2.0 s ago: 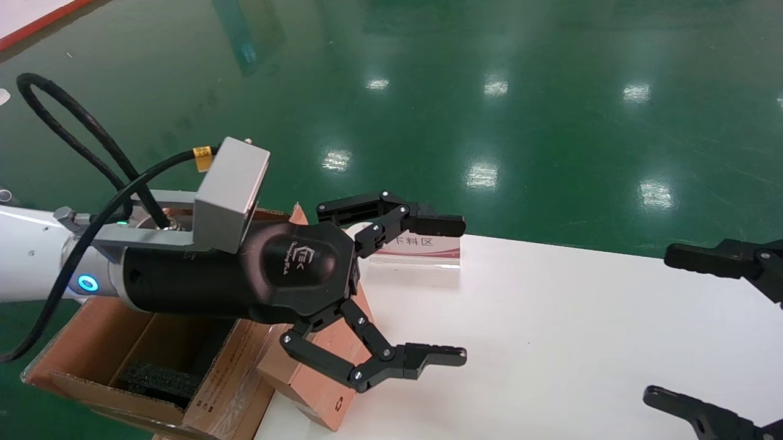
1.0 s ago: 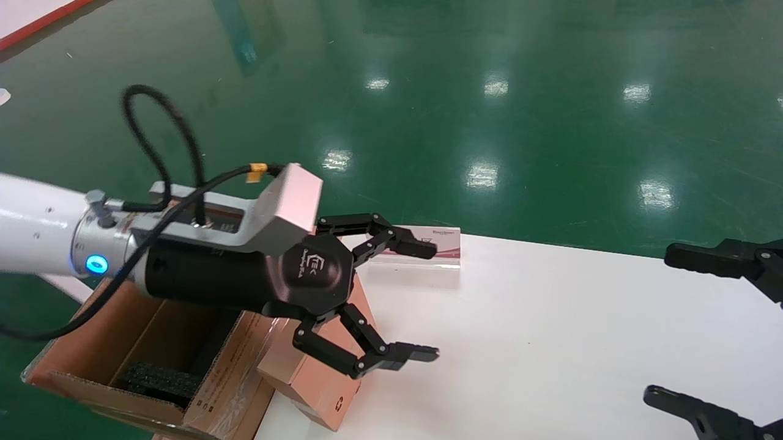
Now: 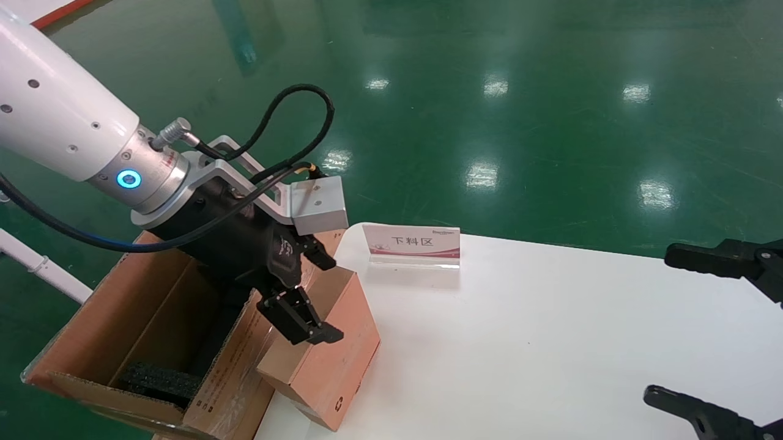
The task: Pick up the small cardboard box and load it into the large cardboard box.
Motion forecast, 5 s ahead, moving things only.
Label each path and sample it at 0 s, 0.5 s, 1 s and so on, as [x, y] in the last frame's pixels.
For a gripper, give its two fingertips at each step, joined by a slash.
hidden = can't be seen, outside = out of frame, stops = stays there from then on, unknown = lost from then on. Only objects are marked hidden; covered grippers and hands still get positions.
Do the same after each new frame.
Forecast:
small cardboard box: [321, 347] [321, 347] [321, 347] [320, 347] [319, 347] [318, 348] [317, 350] [316, 232] [225, 165] [152, 199] [122, 285]
robot's left gripper: [354, 334]/[354, 271] [335, 343]/[330, 283] [328, 351]/[322, 295] [325, 358]/[318, 302] [325, 357]/[318, 303] [326, 353]/[321, 309] [328, 340]/[325, 316] [320, 232]/[313, 216] [209, 128]/[199, 114] [137, 196]/[127, 184] [135, 251]/[125, 241]
robot's right gripper: outside outside outside outside outside outside [766, 439]/[774, 360] [760, 406]/[763, 383] [760, 398]/[761, 390] [760, 399]/[761, 389] [761, 416]/[765, 375]

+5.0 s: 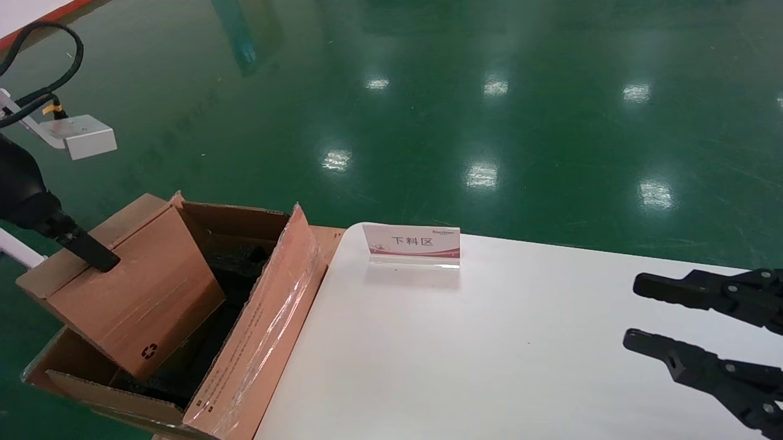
small cardboard box: [122, 285] [118, 287] [114, 288] [114, 285] [120, 277] [124, 274] [135, 270] [131, 276] [129, 279] [176, 318] [207, 346]
robot's left gripper: [135, 251]/[125, 241] [132, 260]/[121, 252] [127, 261]/[116, 253] [127, 257]/[116, 250] [135, 254]/[124, 246] [143, 250]/[132, 243] [150, 250]/[139, 243] [145, 258]/[134, 251] [141, 261]/[130, 254] [143, 263]/[126, 252] [168, 257]/[138, 234]
robot's right gripper: [761, 416]/[765, 375] outside outside outside stops

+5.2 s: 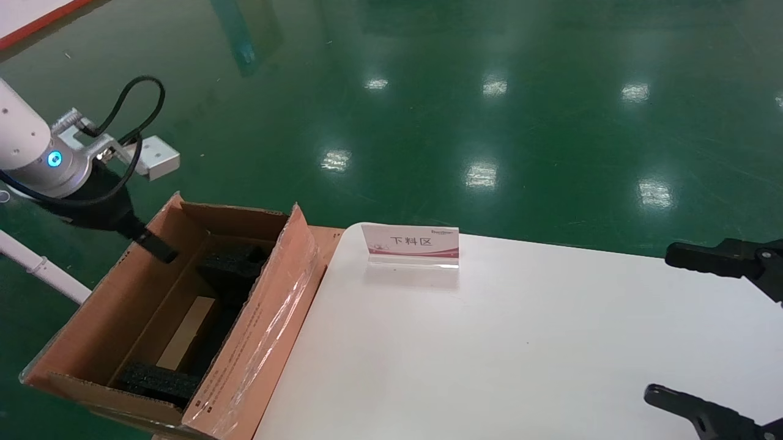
robot's left gripper: [197, 245]/[167, 216] [269, 215]/[243, 174] [321, 226]/[301, 178] [401, 273]/[390, 213] [464, 322]/[459, 242] [481, 352]/[481, 247] [455, 356]/[456, 237] stops

